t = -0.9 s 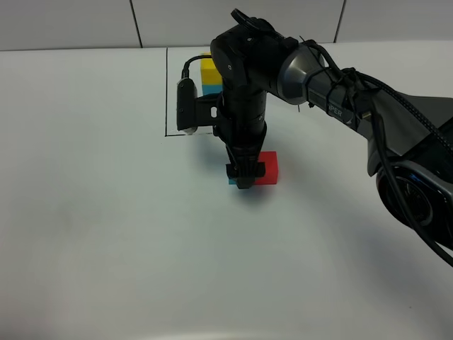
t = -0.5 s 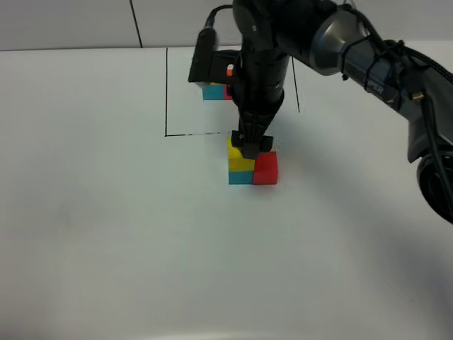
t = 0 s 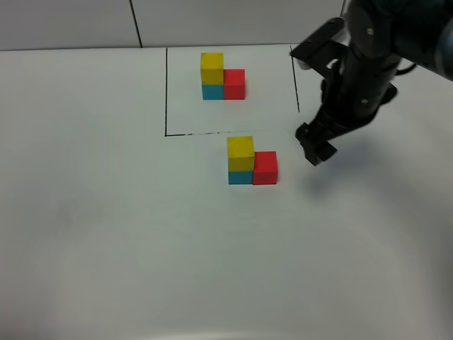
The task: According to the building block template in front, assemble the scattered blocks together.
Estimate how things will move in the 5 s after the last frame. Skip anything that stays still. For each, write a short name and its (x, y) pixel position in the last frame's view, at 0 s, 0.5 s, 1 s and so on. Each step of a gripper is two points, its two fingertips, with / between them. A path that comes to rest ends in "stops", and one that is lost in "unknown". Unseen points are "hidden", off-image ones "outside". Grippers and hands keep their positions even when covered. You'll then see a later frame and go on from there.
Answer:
black robot gripper: (321, 161)/(310, 150) (362, 193)/(354, 177) outside outside outside outside outside outside outside outside outside

